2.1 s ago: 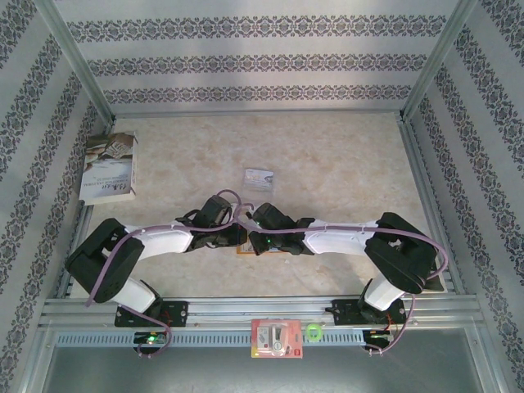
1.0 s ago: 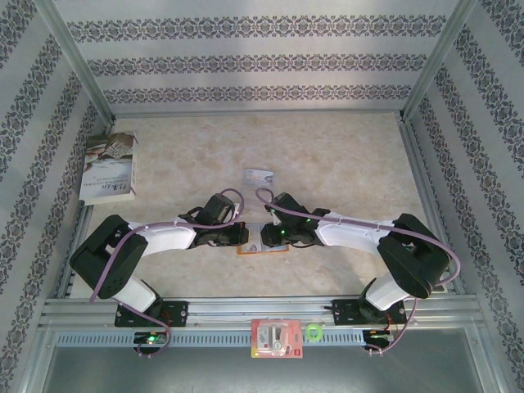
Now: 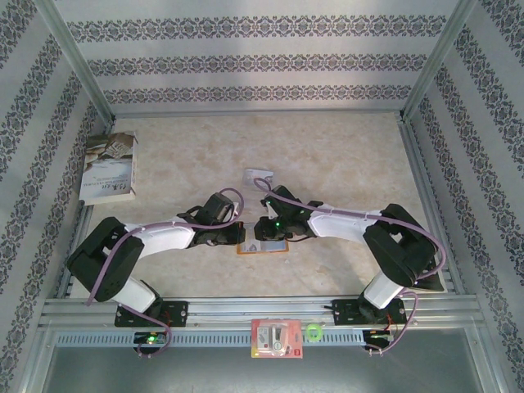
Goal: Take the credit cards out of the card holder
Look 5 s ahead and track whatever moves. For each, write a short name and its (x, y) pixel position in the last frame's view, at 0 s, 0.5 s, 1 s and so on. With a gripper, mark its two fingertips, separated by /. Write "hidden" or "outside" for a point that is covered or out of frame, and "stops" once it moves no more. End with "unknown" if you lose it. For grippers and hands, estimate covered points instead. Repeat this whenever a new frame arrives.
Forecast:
robot's right gripper: (257, 235)/(262, 235) (260, 233)/(264, 233) (260, 236)/(263, 236) (262, 235)/(262, 235) (267, 235)/(271, 236) (260, 234)/(263, 235) (261, 234)/(265, 235) (261, 236)/(264, 236) (263, 236)/(264, 236) (267, 236)/(267, 236) (270, 236)/(270, 236)

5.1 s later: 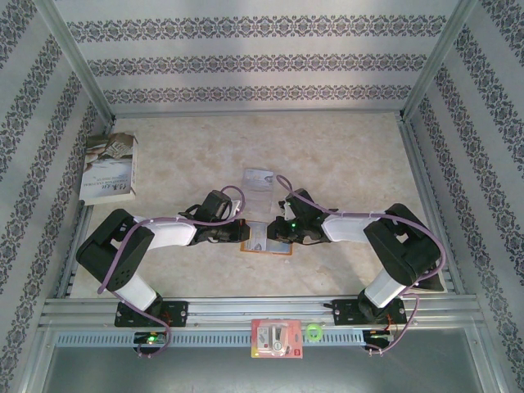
white credit card: (256, 237) (256, 237) (257, 237) (263, 237) (269, 236) (270, 224) (267, 195) (261, 176) stops
robot's left gripper: (249, 236)/(250, 236) (249, 236)/(250, 236) (249, 236)/(250, 236) (249, 236)/(250, 236) (249, 236)/(249, 236) (247, 236)/(250, 236) (234, 233)/(255, 232) (206, 219)/(231, 217) (195, 222)/(221, 218) (194, 224)/(220, 219) (193, 226)/(219, 221)
robot's right gripper: (268, 235)/(271, 236) (266, 235)/(268, 236) (265, 236)/(265, 236) (273, 235)/(273, 235) (278, 232)/(278, 232) (273, 224)/(273, 224) (274, 185)/(274, 185) (260, 164)/(260, 164) (261, 164)/(261, 164) (261, 171)/(261, 171) (258, 173)/(260, 168)

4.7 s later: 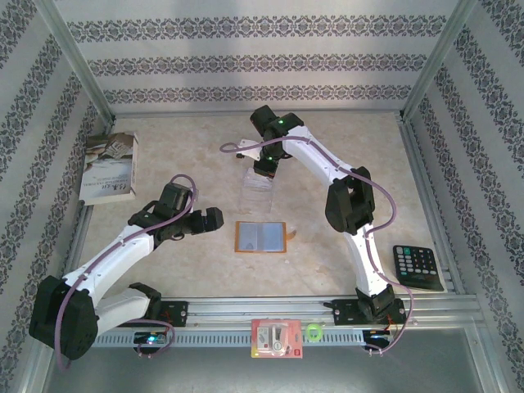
robot's left gripper: (194, 225)/(219, 220) (193, 227)/(218, 221) (194, 227)/(217, 221) (194, 233)/(217, 225) (194, 233)/(217, 225) (206, 236)/(219, 232) (235, 238)/(236, 238) (242, 239)/(242, 239) (243, 239)/(243, 239) (247, 236)/(250, 235) (245, 237)/(247, 237)
robot's right gripper: (261, 172)/(261, 172) (253, 170)/(257, 162) (250, 187)/(260, 180) (246, 244)/(254, 237) (241, 245)/(250, 237) (245, 240)/(246, 240) (246, 237)/(246, 237) (247, 237)/(247, 237) (270, 237)/(281, 234) (273, 224)/(277, 224) (268, 245)/(268, 245)

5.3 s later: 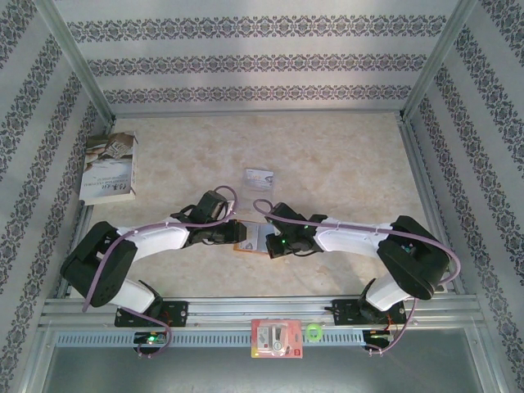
white credit card: (248, 236) (248, 236) (248, 236) (249, 235) (250, 234) (252, 235) (253, 236) (252, 236) (252, 236) (254, 236) (263, 234)
robot's right gripper: (271, 249)/(272, 248) (257, 231)/(260, 231) (258, 230)/(261, 230) (256, 229)/(259, 230) (256, 227)/(257, 227) (265, 231)/(265, 231) (266, 230)/(272, 231) (261, 232)/(265, 233) (261, 235)/(266, 236) (261, 236)/(262, 237) (272, 235)/(272, 235)

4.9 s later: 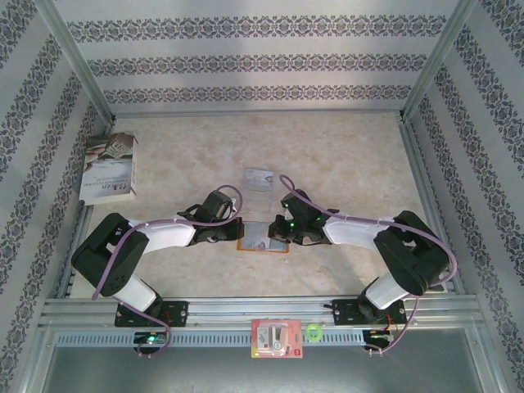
white credit card: (260, 236) (273, 228) (269, 196) (264, 173) (260, 164) (259, 173) (259, 176) stops
robot's left gripper: (243, 232)/(243, 232) (239, 232)/(249, 232) (235, 221)/(254, 221) (212, 217)/(234, 213) (203, 221)/(226, 216) (203, 224)/(226, 218) (203, 224)/(226, 218) (201, 223)/(223, 217) (194, 225)/(215, 218) (192, 228)/(213, 221) (201, 231)/(213, 227)
robot's right gripper: (270, 235)/(270, 235) (277, 225)/(277, 225) (274, 199)/(274, 199) (262, 162)/(262, 162) (261, 160)/(261, 160) (263, 167)/(263, 167) (261, 176)/(263, 172) (244, 161)/(252, 153) (242, 234)/(251, 226) (241, 245)/(250, 237) (244, 240)/(244, 240)

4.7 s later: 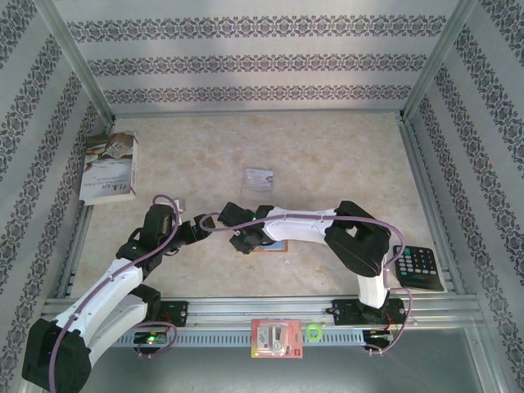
robot's left gripper: (193, 229)/(213, 222) (211, 235)/(220, 233) (237, 235)/(238, 235) (241, 234)/(241, 234) (241, 234)/(242, 234) (241, 235)/(242, 235) (243, 235)/(243, 235) (241, 232)/(243, 231) (240, 237)/(240, 236) stops
robot's right gripper: (243, 244)/(248, 239) (246, 239)/(246, 239) (245, 238)/(245, 238) (246, 237)/(247, 237) (268, 234)/(274, 233) (250, 226)/(254, 225) (274, 246)/(277, 245) (256, 229)/(261, 229) (255, 234)/(260, 235) stops

